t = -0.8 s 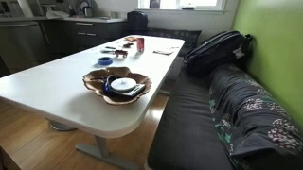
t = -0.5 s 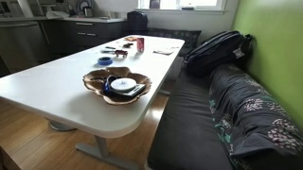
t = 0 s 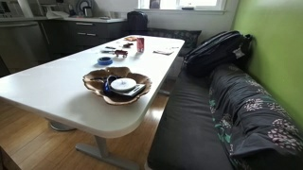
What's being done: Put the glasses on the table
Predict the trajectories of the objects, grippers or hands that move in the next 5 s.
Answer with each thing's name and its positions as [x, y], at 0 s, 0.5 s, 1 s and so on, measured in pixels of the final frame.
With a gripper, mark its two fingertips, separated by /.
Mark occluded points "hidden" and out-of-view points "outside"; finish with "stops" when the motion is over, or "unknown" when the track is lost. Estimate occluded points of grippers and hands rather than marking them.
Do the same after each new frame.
gripper: outside [74, 6]/[54, 3] [76, 7]/[54, 3] [80, 35]/[47, 26] [83, 46]/[48, 35] [93, 50]/[59, 43] [99, 56]/[68, 50] [110, 59]/[82, 55] [112, 75]/[87, 72] [110, 84]/[92, 83] [112, 82]/[96, 81]

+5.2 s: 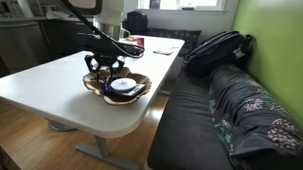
blue-lensed sunglasses: [106, 84] [107, 84] [100, 79] [92, 71] [84, 63] [76, 54] [102, 43] [117, 41] [124, 46] [127, 53] [126, 59]
silver calculator: [126, 89] [126, 89] [120, 85] [117, 86] [115, 87] stops
white round disc: [123, 85] [123, 85] [119, 80] [119, 81] [120, 82] stops
gripper: [110, 82]/[98, 81] [110, 82]/[103, 82] [99, 79]/[96, 78] [71, 51]/[67, 50] [62, 51]/[59, 51] [66, 52]/[63, 52] [101, 37]/[100, 37] [111, 40]/[110, 41] [120, 45]/[118, 46] [124, 52]/[123, 53] [124, 60]/[122, 61]

